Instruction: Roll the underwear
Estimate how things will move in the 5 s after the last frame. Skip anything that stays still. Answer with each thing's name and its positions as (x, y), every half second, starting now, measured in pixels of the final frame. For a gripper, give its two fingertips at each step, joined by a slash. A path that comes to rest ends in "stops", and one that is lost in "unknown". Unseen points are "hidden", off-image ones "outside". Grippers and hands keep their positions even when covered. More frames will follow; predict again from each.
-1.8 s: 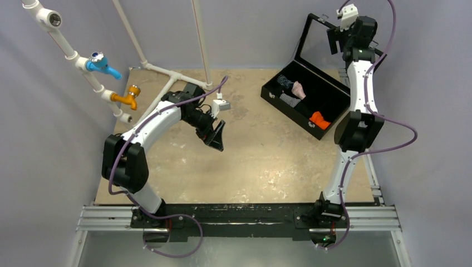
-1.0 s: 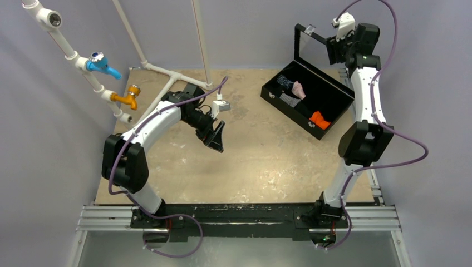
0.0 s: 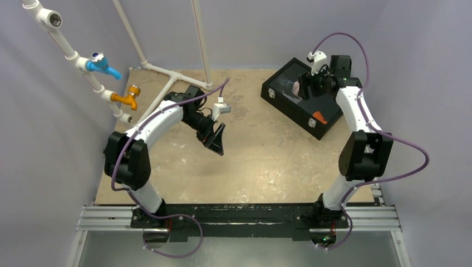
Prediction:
robot's right gripper: (299, 94)/(312, 88) (302, 108)/(312, 102) (312, 121)/(322, 116) (317, 116)/(326, 112) (313, 120)/(322, 117) (310, 127)/(318, 123) (311, 116)/(320, 112) (313, 115)/(322, 111) (310, 119)/(318, 115) (304, 124)/(312, 119) (301, 126)/(309, 121)

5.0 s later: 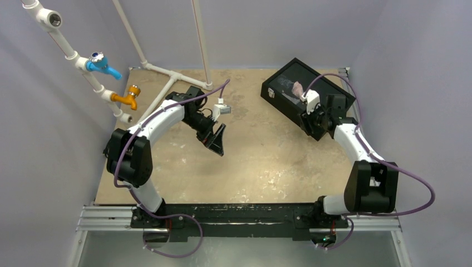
robot's left gripper: (216, 147)/(223, 154) (216, 147)/(223, 154) (216, 148)/(223, 155) (216, 148)/(224, 155) (217, 149)/(224, 155) (216, 149)/(224, 155) (216, 148)/(223, 155) (214, 146)/(222, 152) (214, 145)/(222, 152) (213, 145)/(221, 151) (204, 136)/(213, 142)
robot's right gripper: (301, 127)/(308, 122) (297, 132)/(304, 126) (297, 133)/(303, 127) (296, 135)/(303, 128) (296, 138)/(302, 130) (294, 151)/(298, 143) (273, 134)/(281, 125) (264, 102)/(276, 94) (262, 101)/(272, 94) (262, 103)/(270, 94) (262, 106)/(268, 96)

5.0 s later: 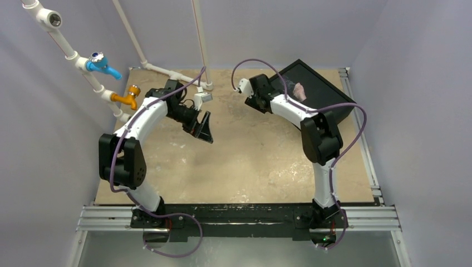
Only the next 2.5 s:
robot's left gripper: (204, 136)/(213, 142) (204, 135)/(213, 141) (196, 127)/(208, 136) (179, 113)/(196, 124) (162, 112)/(184, 123) (159, 118)/(181, 129)
robot's right gripper: (262, 106)/(268, 96) (250, 119)/(254, 109) (253, 119)/(263, 105) (282, 103)/(302, 91) (287, 114)/(309, 103) (295, 111)/(318, 101)

